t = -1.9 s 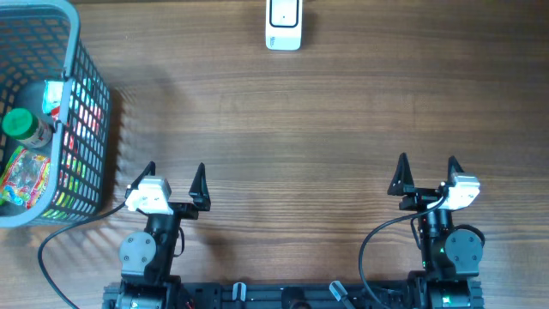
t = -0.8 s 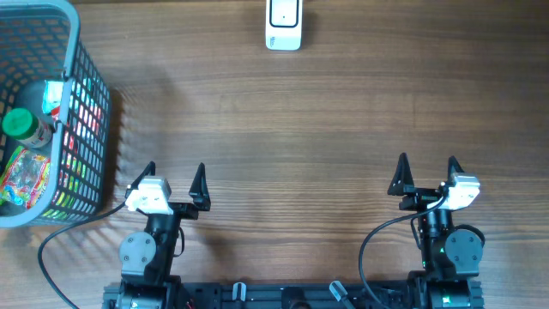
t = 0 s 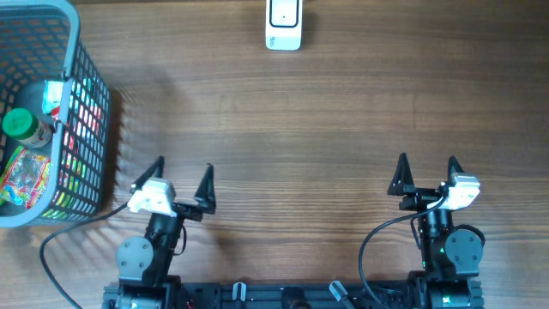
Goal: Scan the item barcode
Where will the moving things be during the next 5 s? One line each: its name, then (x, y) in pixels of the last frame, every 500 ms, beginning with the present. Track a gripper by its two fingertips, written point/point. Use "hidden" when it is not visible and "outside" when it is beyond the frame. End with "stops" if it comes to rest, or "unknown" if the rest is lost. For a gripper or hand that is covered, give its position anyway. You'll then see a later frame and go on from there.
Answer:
green-lidded jar: (27, 128) (27, 128) hidden hidden (27, 128) (30, 130) (34, 131) (74, 83) (146, 61) (305, 131) (311, 148)
robot's left gripper: (165, 158)/(209, 166) (160, 134)/(208, 146) (100, 90)/(156, 79) outside outside/(13, 96) (14, 142)/(29, 103) (30, 143)/(41, 123) outside (176, 66)/(205, 50) (292, 142)/(316, 133) (286, 150)/(324, 138)

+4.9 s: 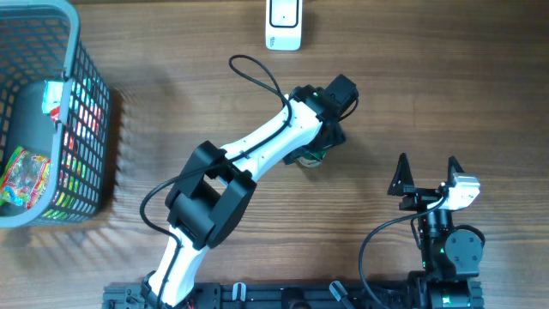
small red and white packet: (89, 118) (89, 118) (89, 118) (89, 118) (95, 108) (110, 81) hidden hidden (263, 173) stops
robot's left gripper: (291, 154)/(328, 140) (129, 35)/outside (21, 134)/(35, 87) (80, 148)/(89, 109) (99, 129)/(100, 124) outside (211, 91)/(220, 85) (263, 159)/(273, 153) (238, 174)/(273, 151) (74, 120)/(108, 70) outside/(4, 131)

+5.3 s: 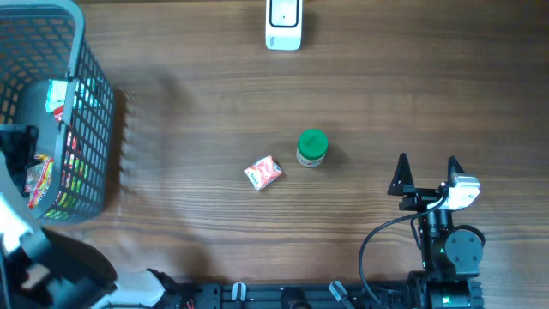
green Haribo candy bag: (39, 179) (39, 179) (31, 174) (10, 147) (89, 134) (213, 146) (221, 169) (223, 170) stops
robot's left gripper: (22, 196)/(32, 149) (46, 194)/(58, 157) (54, 191)/(54, 190) outside (122, 102)/(122, 101) (210, 143)/(211, 143) (216, 176)/(228, 167) (170, 117)/(213, 87) (16, 161)/(50, 102) outside/(1, 106) (32, 165)/(52, 126)

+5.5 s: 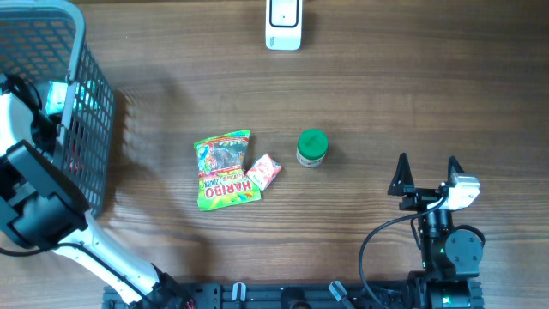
red stick sachet: (67, 143) (65, 152) (74, 119) (188, 107) (295, 142) (341, 162) (348, 167) stops
robot's left gripper: (64, 174)/(87, 140) (82, 178)/(82, 178) (5, 133)/(5, 133) (214, 138)/(214, 138) (321, 155)/(321, 155) (343, 175)/(343, 175) (323, 166)/(357, 172) (279, 139)/(279, 139) (144, 136)/(144, 136) outside (38, 128)/(37, 84)

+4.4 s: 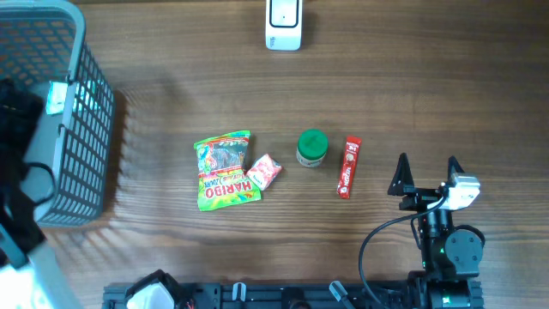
teal packet: (71, 98) (71, 98) (71, 98) (71, 98) (70, 106) (66, 118) (66, 118) (68, 116) (68, 124) (66, 136) (65, 144)
robot's left gripper: outside/(13, 85) (21, 127)/(20, 81) (77, 121)/(80, 83) (87, 110)/(88, 106) (69, 118)/(69, 118) (2, 120)/(3, 85) (57, 154)/(65, 114) (70, 149)/(79, 112) (75, 126)/(75, 126) (59, 146)/(59, 146) (36, 121)/(36, 120)

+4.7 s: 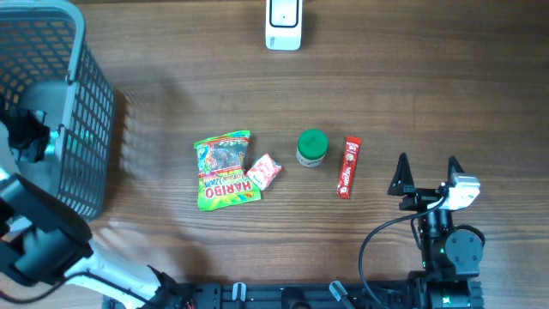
teal packet: (65, 141) (65, 146) (65, 152) (65, 153) (64, 156) (15, 134) (34, 79) (138, 98) (260, 136) (287, 172) (289, 173)
robot's left gripper: (50, 139)/(50, 139) (28, 140)/(33, 102) (50, 173)/(66, 135) (52, 176)/(73, 141) (67, 162)/(70, 157) (12, 142)/(14, 136) (18, 80)/(24, 70) (194, 104)/(203, 99) (262, 151)/(273, 147) (283, 183)/(297, 179) (282, 186)/(303, 181)

